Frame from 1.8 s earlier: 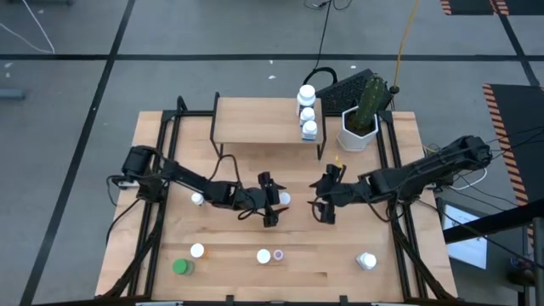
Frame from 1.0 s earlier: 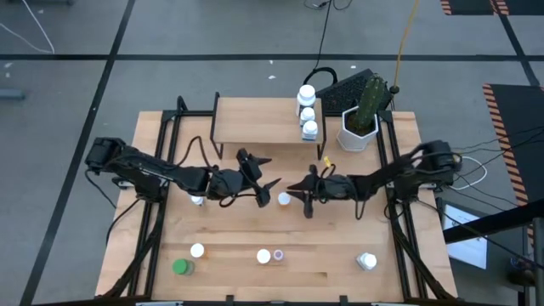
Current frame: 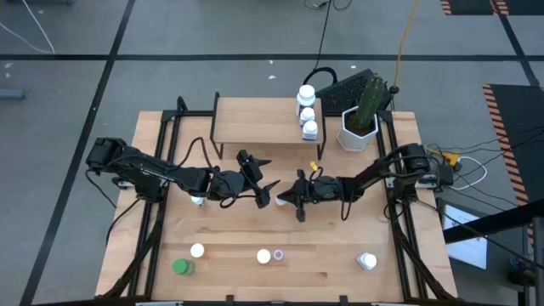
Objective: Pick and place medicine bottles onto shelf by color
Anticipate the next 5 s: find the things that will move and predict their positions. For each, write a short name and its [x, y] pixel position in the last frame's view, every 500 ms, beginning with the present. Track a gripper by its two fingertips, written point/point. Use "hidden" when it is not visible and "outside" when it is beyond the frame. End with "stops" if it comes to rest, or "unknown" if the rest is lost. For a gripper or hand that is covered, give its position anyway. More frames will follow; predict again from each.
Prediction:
orange pill bottle with white cap: [281, 201] [279, 201] [278, 201] [278, 201] [281, 201] [285, 201] [288, 201] [288, 201] [288, 201] [288, 200] [277, 162]
robot's left gripper: [272, 161]/[281, 180] [272, 163]/[281, 182] [272, 175]/[279, 193] [272, 179]/[277, 193] [271, 185]/[276, 197] [269, 179]/[274, 192] [282, 185]/[287, 201] [288, 185]/[293, 206] [290, 188]/[294, 208] [291, 193]/[293, 204] [281, 156]/[285, 168]
robot's right gripper: [280, 197]/[280, 197] [283, 200]/[283, 200] [285, 200]/[285, 200] [285, 200]/[285, 200] [286, 200]/[286, 200] [284, 198]/[284, 198] [293, 193]/[294, 185] [306, 189]/[308, 178] [307, 189]/[309, 178] [307, 189]/[309, 178] [313, 194]/[312, 183]

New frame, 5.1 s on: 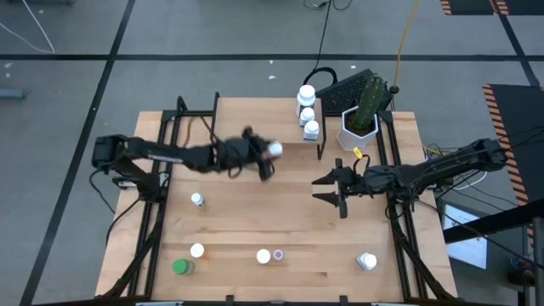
orange pill bottle with white cap: [275, 152] [282, 98] [285, 102] stops
robot's left gripper: [276, 140]/[282, 151] [282, 89]/[289, 98] [286, 93]/[292, 102] [283, 89]/[294, 102] [304, 123]/[308, 144] [319, 195]/[319, 214] [325, 202]/[325, 220] [324, 205]/[324, 223] [314, 197]/[315, 215] [308, 199]/[310, 217] [307, 212]/[306, 230]
robot's right gripper: [312, 195]/[312, 184] [310, 196]/[310, 185] [311, 199]/[311, 188] [312, 203]/[311, 191] [321, 229]/[316, 215] [326, 232]/[322, 215] [355, 225]/[350, 208] [370, 242]/[367, 227] [361, 245]/[366, 237] [389, 250]/[393, 243] [386, 259]/[389, 253]

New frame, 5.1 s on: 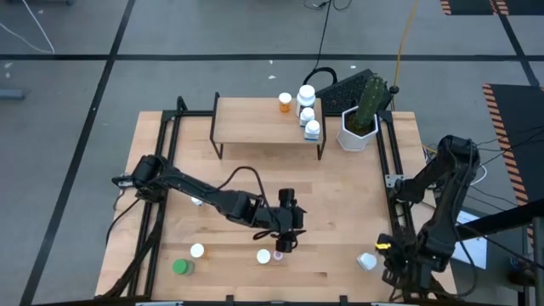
white square medicine bottle: [366, 261] [355, 253] [343, 245] [335, 245] [330, 250] [326, 254] [326, 251] [327, 247] [319, 216] [304, 167] [291, 125]
robot's left gripper: [307, 212]/[306, 229] [307, 211]/[307, 229] [307, 211]/[307, 228] [309, 212]/[309, 230] [321, 240]/[315, 257] [333, 243]/[325, 258] [336, 252]/[327, 266] [337, 248]/[329, 262] [333, 228]/[331, 239] [312, 163]/[316, 175] [291, 111]/[297, 121]
robot's right gripper: [386, 264]/[388, 258] [371, 269]/[373, 260] [349, 252]/[348, 241] [341, 256]/[339, 240] [329, 237]/[330, 220] stops

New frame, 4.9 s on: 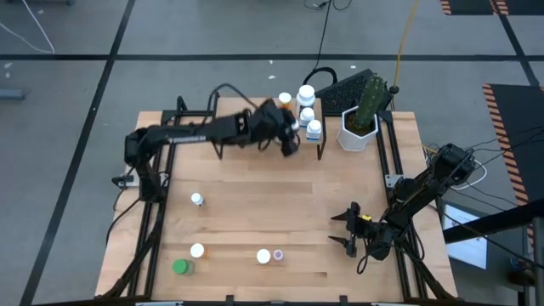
white square medicine bottle: [292, 128] [285, 113] [284, 112] [282, 114] [282, 115] stops
robot's left gripper: [295, 117]/[300, 127] [286, 105]/[291, 112] [285, 102]/[293, 112] [283, 100]/[295, 114] [275, 102]/[287, 117] [263, 110]/[271, 119] [268, 112]/[274, 119] [269, 114]/[276, 121] [269, 124]/[276, 131] [279, 173]/[284, 184] [259, 209]/[264, 220]
robot's right gripper: [328, 237]/[331, 220] [329, 236]/[331, 219] [328, 236]/[331, 219] [328, 236]/[331, 219] [329, 237]/[331, 220] [329, 237]/[331, 220] [329, 237]/[331, 220] [329, 237]/[331, 220] [325, 231]/[329, 214] [318, 233]/[320, 216] [290, 257]/[285, 238]

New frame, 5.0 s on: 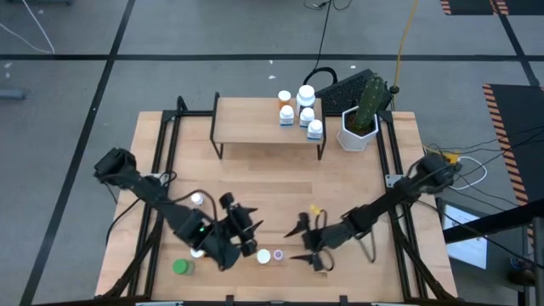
small lavender bottle: [278, 255] [278, 255] [278, 252] [281, 218] [284, 174] [286, 130] stops
robot's left gripper: [259, 209]/[264, 220] [247, 227]/[252, 238] [251, 215]/[256, 226] [246, 155]/[254, 165] [237, 130]/[244, 138] [247, 125]/[254, 134] [248, 125]/[255, 133] [248, 126]/[255, 134] [258, 178]/[260, 189] [271, 236]/[270, 253] [269, 242]/[265, 266]
robot's right gripper: [290, 257]/[285, 238] [277, 264]/[274, 245] [276, 256]/[275, 248] [277, 222]/[278, 213] [280, 145]/[284, 138] [283, 132]/[287, 126] [283, 133]/[287, 125] [281, 133]/[285, 123] [280, 177]/[281, 165] [288, 236]/[287, 220] [297, 245]/[297, 228]

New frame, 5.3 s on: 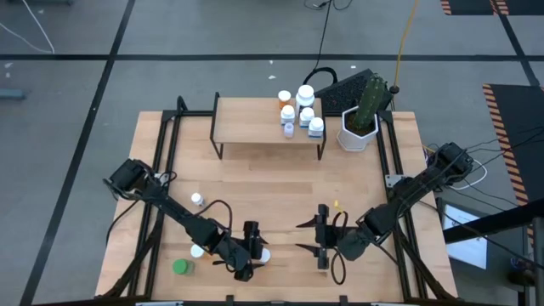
orange pill bottle with white cap: [264, 256] [266, 245] [273, 222] [274, 144] [266, 99] [270, 103] stops
robot's left gripper: [268, 244]/[265, 265] [267, 248]/[266, 261] [276, 220]/[276, 233] [274, 135]/[279, 147] [262, 89]/[269, 99] [268, 95]/[275, 104] [266, 90]/[276, 104] [268, 109]/[278, 126] [275, 126]/[284, 146] [278, 124]/[288, 143] [278, 121]/[290, 139]
robot's right gripper: [296, 244]/[297, 227] [296, 244]/[296, 227] [301, 227]/[303, 212] [308, 210]/[312, 198] [311, 208]/[314, 196] [310, 210]/[313, 197] [310, 212]/[313, 199] [310, 212]/[313, 200] [308, 219]/[310, 206] stops

